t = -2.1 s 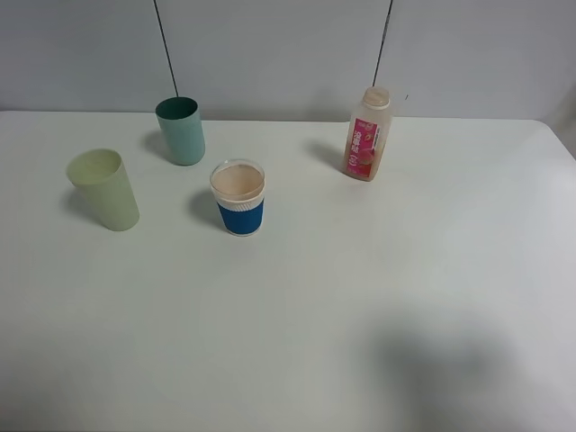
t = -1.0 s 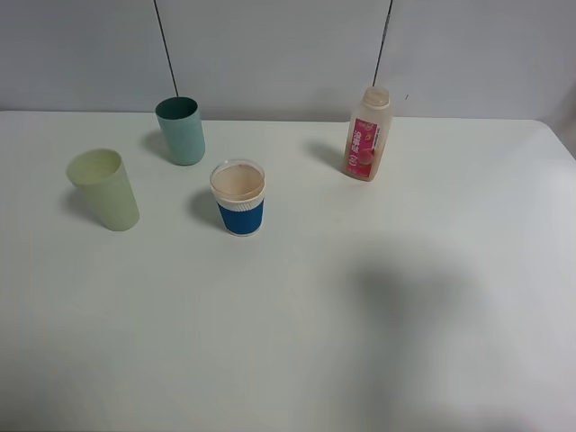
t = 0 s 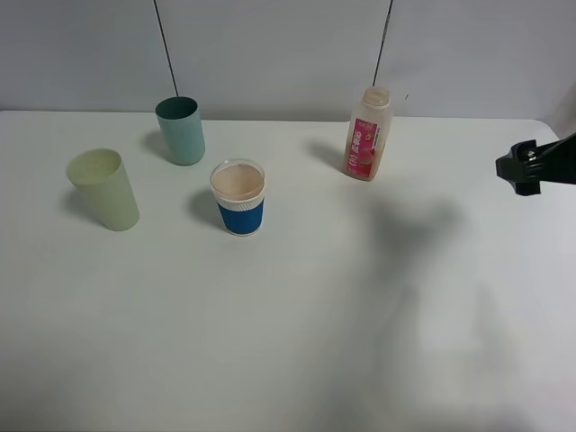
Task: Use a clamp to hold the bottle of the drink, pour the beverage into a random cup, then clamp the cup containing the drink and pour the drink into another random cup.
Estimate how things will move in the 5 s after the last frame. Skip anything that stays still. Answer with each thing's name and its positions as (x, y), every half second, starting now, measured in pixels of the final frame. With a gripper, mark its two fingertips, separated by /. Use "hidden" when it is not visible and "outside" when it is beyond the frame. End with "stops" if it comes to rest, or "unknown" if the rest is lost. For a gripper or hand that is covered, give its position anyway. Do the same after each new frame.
black robot gripper: (497, 163)/(567, 137) (467, 152)/(539, 127) (424, 169)/(489, 140) (401, 176)/(465, 147) (391, 171)/(446, 139) (380, 161)/(433, 127) (377, 151)/(427, 117) (374, 156)/(423, 123) (371, 161)/(418, 128) (368, 163)/(415, 131) (365, 162)/(411, 131)

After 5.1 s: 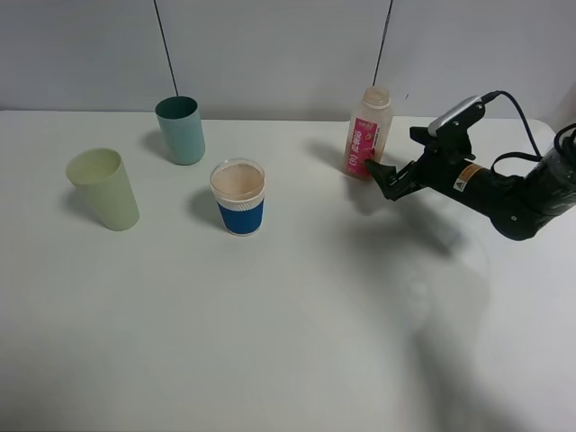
drink bottle with pink label: (367, 136) (367, 136) (367, 136) (367, 136) (366, 136) (363, 135) (360, 134) (347, 105) (309, 109) (276, 105) (274, 123)
black robot gripper: (364, 162)/(410, 131) (357, 160)/(400, 126) (350, 164)/(389, 129) (343, 161)/(382, 128) (331, 170)/(371, 138) (334, 164)/(369, 138) (336, 157)/(367, 138) (322, 131)/(352, 114) (288, 137)/(314, 117) (262, 137)/(283, 113) (266, 152)/(283, 124)

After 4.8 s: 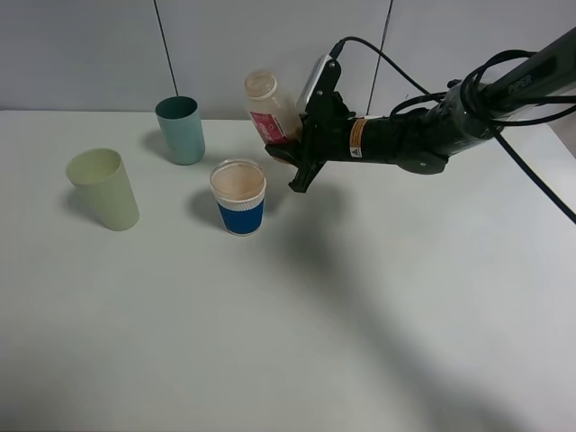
drink bottle with pink label: (275, 119) (274, 127) (272, 121) (271, 126) (270, 130) (272, 131) (275, 133) (277, 138) (272, 140) (271, 131) (272, 126)
black robot gripper: (265, 148)/(284, 122) (267, 156)/(282, 127) (271, 150)/(282, 121) (271, 154)/(281, 123) (271, 157)/(280, 125) (276, 154)/(283, 122) (281, 153)/(286, 121) (285, 156)/(288, 124) (283, 155)/(286, 124) (285, 145)/(285, 114) (288, 139)/(286, 109)

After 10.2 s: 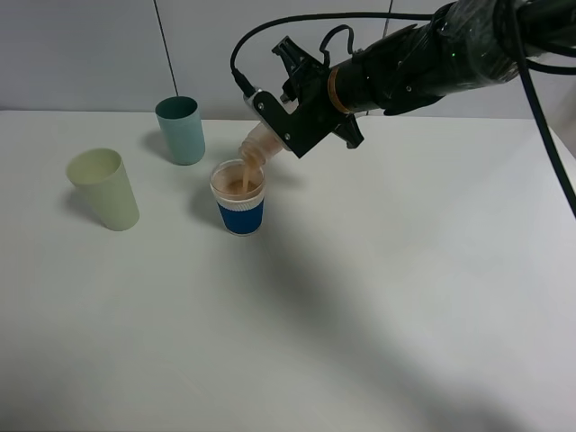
drink bottle with pink label: (271, 135) (264, 138) (263, 138) (256, 130) (253, 128) (253, 125) (248, 117) (246, 122) (243, 122) (238, 117) (244, 101)
black robot gripper: (289, 136)/(280, 112) (282, 137)/(272, 113) (281, 136)/(269, 112) (274, 129)/(260, 106) (271, 125)/(255, 103) (270, 120)/(253, 100) (265, 112)/(247, 92) (263, 115)/(243, 97) (260, 117)/(241, 97) (257, 119)/(241, 95) (260, 115)/(255, 85)

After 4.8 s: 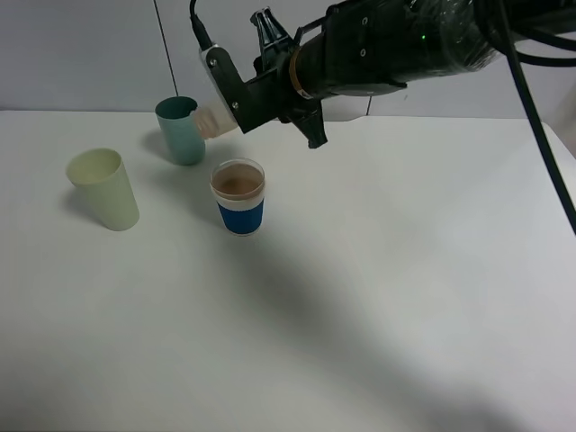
drink bottle with pink label: (233, 112) (261, 84) (285, 51) (298, 37) (324, 53) (347, 76) (363, 111) (382, 128) (381, 154) (382, 160) (386, 161)
black robot gripper: (253, 121)/(240, 93) (272, 104)/(276, 73) (292, 82)/(305, 52) (300, 74)/(321, 43) (319, 94)/(345, 65) (335, 117)/(366, 90) (345, 146)/(379, 123) (360, 157)/(397, 140) (358, 177)/(396, 161) (360, 181)/(398, 165) (364, 180)/(402, 166)

